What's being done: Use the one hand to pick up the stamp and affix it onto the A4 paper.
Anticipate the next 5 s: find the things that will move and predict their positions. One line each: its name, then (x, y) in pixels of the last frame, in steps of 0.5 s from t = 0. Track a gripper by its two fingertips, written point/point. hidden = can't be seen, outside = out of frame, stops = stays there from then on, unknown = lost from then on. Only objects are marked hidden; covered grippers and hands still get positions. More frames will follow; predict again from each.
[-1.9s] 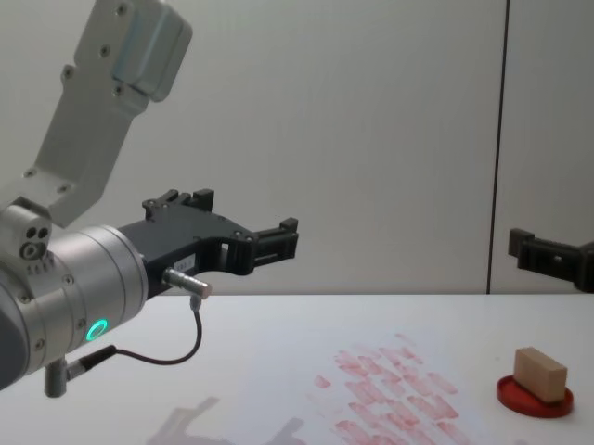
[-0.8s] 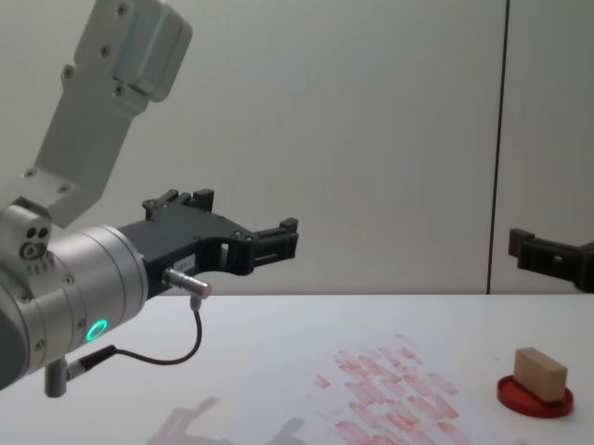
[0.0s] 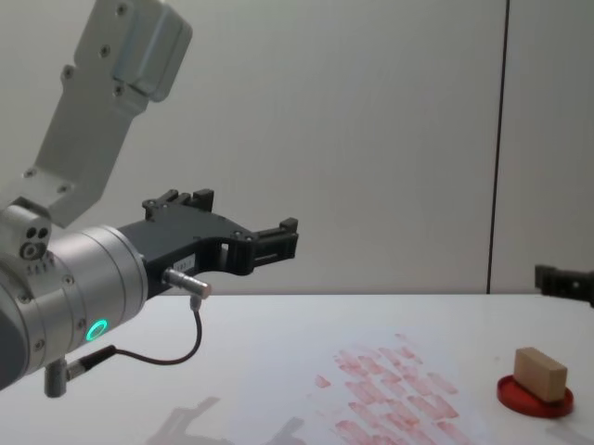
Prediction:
wooden block stamp: (540, 375) (540, 375) (540, 375) (540, 375) (535, 378) (532, 382) (536, 342) (526, 265) (488, 284) (429, 319) (407, 336)
right gripper: (541, 276)/(592, 261) (524, 329)/(592, 311) (515, 350)/(592, 335) (523, 361)/(578, 349) (519, 372)/(549, 364) (516, 377)/(541, 370) (520, 335)/(545, 329) (511, 257)/(536, 251) (474, 277)/(497, 273) (418, 315)/(438, 309) (396, 333)/(416, 327)

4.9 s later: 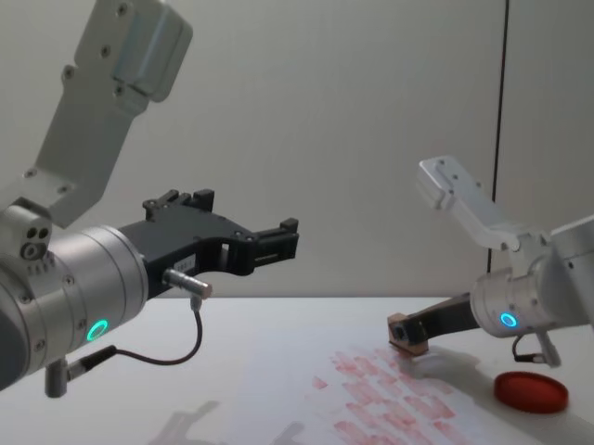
wooden block stamp: (407, 335) (405, 342) (399, 337) (395, 313) (398, 254) (439, 203) (493, 235) (525, 308) (539, 348) (546, 350) (544, 358)
white paper with red marks: (355, 397) (353, 403) (349, 398) (347, 391) (350, 384) (348, 389) stops
right gripper: (396, 331)/(417, 325) (393, 339)/(414, 334) (387, 340)/(409, 335) (383, 320)/(404, 314) (386, 259)/(407, 253) (425, 207)/(448, 202) (478, 240)/(502, 235) (509, 314)/(533, 308) (521, 353)/(547, 347) (529, 356)/(555, 350) (512, 359)/(568, 347)

